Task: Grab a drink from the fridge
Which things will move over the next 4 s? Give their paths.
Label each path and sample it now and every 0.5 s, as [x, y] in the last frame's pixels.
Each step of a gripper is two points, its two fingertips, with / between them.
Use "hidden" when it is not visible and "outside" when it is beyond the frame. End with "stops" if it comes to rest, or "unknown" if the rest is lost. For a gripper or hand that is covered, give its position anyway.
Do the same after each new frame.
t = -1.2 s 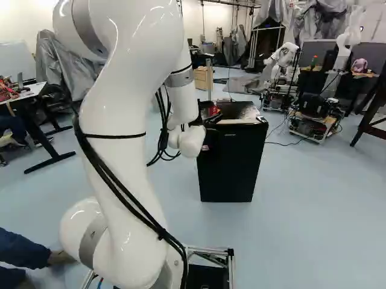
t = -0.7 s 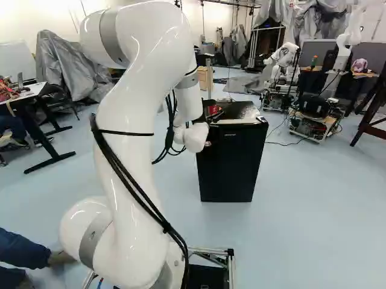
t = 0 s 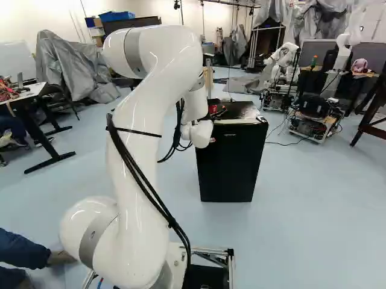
red drink can: [213, 111] [213, 111] [212, 109] [211, 105] [209, 105] [205, 106] [200, 107] [191, 115] [184, 126]
robot gripper: [205, 110]/[227, 110] [207, 110]/[223, 110] [208, 109]/[218, 108] [207, 105]/[217, 105] [205, 105]/[215, 104] [200, 105]/[211, 105] [195, 106]/[206, 106] [186, 114]/[199, 112] [179, 124]/[191, 123]

